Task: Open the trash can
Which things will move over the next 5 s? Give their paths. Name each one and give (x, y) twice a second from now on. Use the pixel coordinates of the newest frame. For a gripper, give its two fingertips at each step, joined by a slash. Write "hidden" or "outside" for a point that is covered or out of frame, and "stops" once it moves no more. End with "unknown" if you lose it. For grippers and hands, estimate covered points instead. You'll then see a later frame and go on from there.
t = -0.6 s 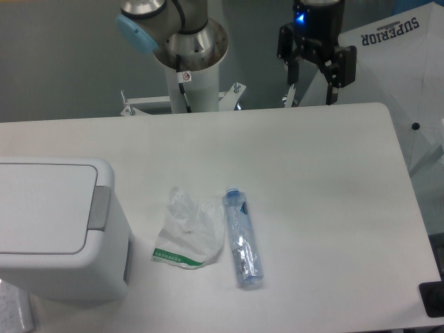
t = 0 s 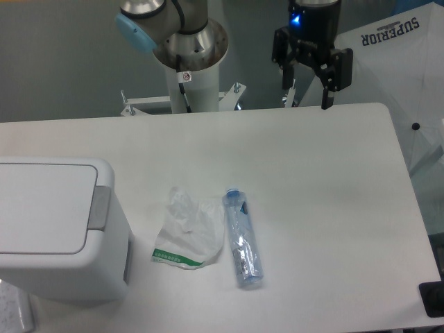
gripper: (327, 106)/(290, 88) (313, 117)/(270, 100) (285, 141)/(236, 128) (240, 155)/(188, 147) (202, 191)/(148, 180) (185, 206)/(128, 198) (171, 215)/(114, 209) (162, 219)/(105, 214) (161, 219)/(105, 214) stops

